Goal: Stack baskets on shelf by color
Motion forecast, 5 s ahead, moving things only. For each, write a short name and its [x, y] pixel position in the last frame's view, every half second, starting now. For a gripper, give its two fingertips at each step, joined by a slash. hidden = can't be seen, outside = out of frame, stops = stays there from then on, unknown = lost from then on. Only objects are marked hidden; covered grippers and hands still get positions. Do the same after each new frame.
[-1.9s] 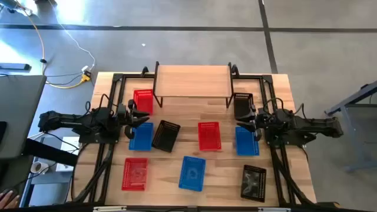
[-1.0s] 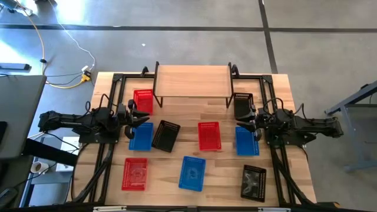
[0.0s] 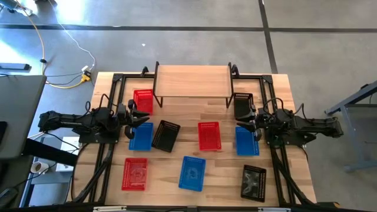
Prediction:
robot's left gripper: [150, 115]/[150, 118] [150, 115]/[150, 118] [150, 115]/[150, 118] [150, 115]/[150, 118] [150, 115]/[150, 118] [149, 111]/[149, 115] [149, 110]/[149, 113] stops
robot's right gripper: [236, 123]/[236, 120] [236, 123]/[236, 120] [236, 123]/[236, 120] [236, 120]/[236, 117] [240, 111]/[239, 109] [253, 93]/[253, 92] [261, 82]/[264, 81] [261, 82]/[264, 81] [258, 91]/[262, 91] [257, 93]/[261, 93] [253, 98]/[257, 98]

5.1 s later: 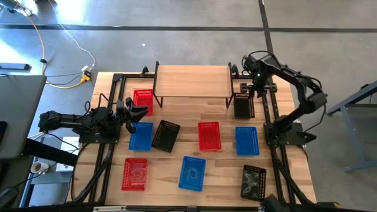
black plastic basket: [244, 105] [244, 105] [244, 105] [246, 105] [246, 105] [249, 98] [249, 94] [248, 76] [237, 69] [228, 70] [222, 75]
robot's right gripper: [252, 98]/[256, 98] [251, 101]/[255, 100] [250, 103]/[254, 103] [253, 104]/[254, 104] [255, 101]/[255, 101] [258, 95]/[258, 95] [258, 92]/[258, 92] [258, 74]/[258, 74] [248, 62]/[248, 62] [236, 68]/[236, 68] [229, 73]/[229, 73]

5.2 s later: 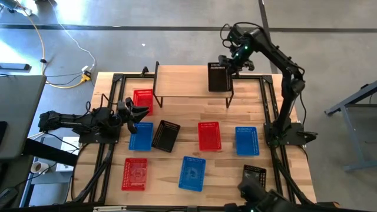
robot's left gripper: [149, 109]/[149, 112] [149, 109]/[149, 112] [149, 109]/[149, 112] [148, 107]/[149, 110] [146, 103]/[146, 108] [141, 99]/[142, 104] [137, 113]/[139, 116] [131, 120]/[136, 122] [131, 123]/[136, 125] [131, 126]/[136, 127] [130, 128]/[135, 130]
robot's right gripper: [227, 75]/[227, 75] [226, 77]/[226, 77] [226, 76]/[228, 76] [230, 74]/[233, 74] [234, 72]/[237, 72] [240, 73]/[244, 72] [241, 73]/[244, 72] [240, 74]/[243, 73] [240, 75]/[243, 74] stops

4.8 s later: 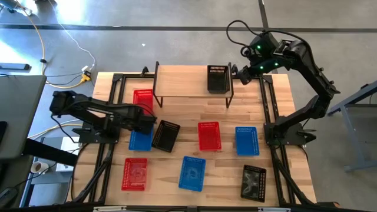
blue plastic basket: [141, 136] [141, 136] [140, 138] [140, 139] [142, 136] [147, 126] [154, 104] [161, 83] [163, 79] [165, 74] [167, 76]
robot's left gripper: [131, 127]/[135, 129] [130, 130]/[134, 132] [131, 132]/[134, 133] [133, 132]/[133, 132] [134, 128]/[134, 128] [138, 120]/[138, 120] [149, 95]/[149, 95] [154, 71]/[154, 71] [157, 64]/[157, 64] [157, 69]/[157, 69] [159, 73]/[159, 73]

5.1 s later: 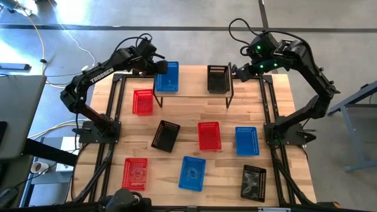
robot's left gripper: [159, 73]/[159, 73] [157, 74]/[159, 74] [154, 71]/[156, 70] [157, 74]/[159, 75] [163, 91]/[163, 93] [161, 101]/[161, 104] [159, 99]/[160, 101] stops
robot's right gripper: [242, 73]/[245, 71] [242, 73]/[245, 71] [242, 75]/[245, 73] [235, 91]/[237, 88] [225, 117]/[227, 113] [220, 136]/[220, 132] [214, 146]/[214, 141] [209, 152]/[209, 148] [207, 153]/[207, 149] [208, 152]/[209, 148] [209, 150]/[209, 150]

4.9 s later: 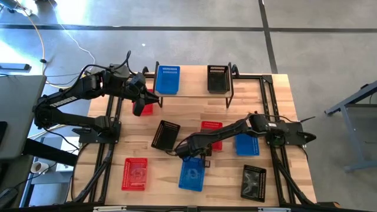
red plastic basket: [211, 135] [211, 139] [204, 140] [191, 133] [185, 104] [188, 94] [191, 85] [194, 76] stops
robot's left gripper: [159, 98]/[159, 100] [159, 98]/[159, 100] [159, 98]/[159, 100] [159, 98]/[159, 100] [159, 98]/[159, 100] [156, 91]/[157, 93] [151, 84]/[153, 85] stops
robot's right gripper: [209, 150]/[209, 149] [208, 150]/[208, 150] [200, 151]/[200, 151] [192, 143]/[192, 143] [189, 116]/[189, 116] [192, 87]/[192, 87] [194, 80]/[194, 80] [196, 89]/[196, 89] stops

